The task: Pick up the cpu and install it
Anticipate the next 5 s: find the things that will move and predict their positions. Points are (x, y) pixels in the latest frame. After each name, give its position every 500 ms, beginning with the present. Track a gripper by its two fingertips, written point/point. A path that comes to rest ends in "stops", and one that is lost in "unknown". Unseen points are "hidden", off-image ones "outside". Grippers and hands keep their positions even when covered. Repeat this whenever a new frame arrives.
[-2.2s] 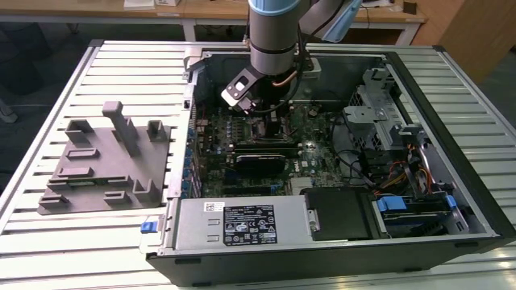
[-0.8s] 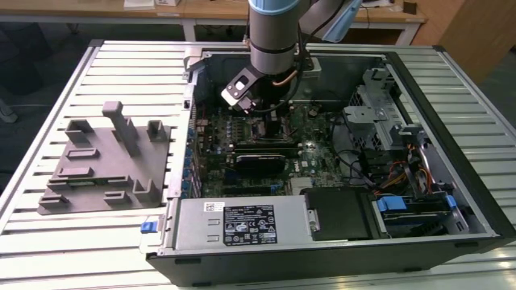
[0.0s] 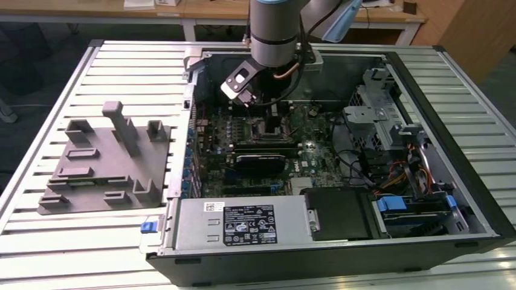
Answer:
gripper: (270, 140)/(268, 127) (270, 136)/(268, 128) (269, 130)/(269, 129) (269, 128)/(269, 127) (269, 125)/(269, 125) (270, 123)/(270, 123) stops

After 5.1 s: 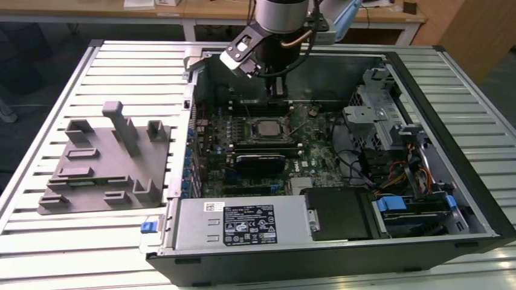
gripper: (271, 119)/(271, 119) (271, 117)/(271, 117) (272, 117)/(272, 117) (278, 117)/(278, 117) (285, 117)/(285, 117) (286, 118)/(286, 118) (289, 119)/(289, 118) (291, 119)/(291, 119) (294, 119)/(294, 119) (295, 118)/(295, 118) (299, 116)/(299, 116)

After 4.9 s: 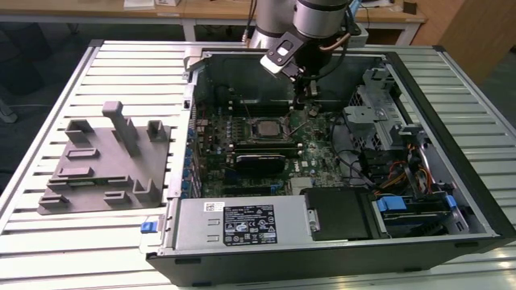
gripper: (298, 117)/(298, 116) (301, 116)/(301, 116) (304, 116)/(304, 116) (306, 116)/(306, 116) (309, 117)/(308, 117) (310, 117)/(310, 117) (311, 118)/(311, 118) (310, 121)/(310, 121) stops

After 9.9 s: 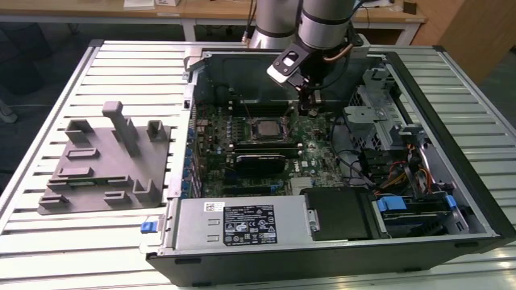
gripper: (302, 122)/(301, 122) (300, 122)/(300, 122) (298, 122)/(298, 122) (297, 122)/(297, 122) (296, 122)/(296, 122) (294, 122)/(294, 122) (293, 122)/(293, 122) (291, 122)/(291, 122) stops

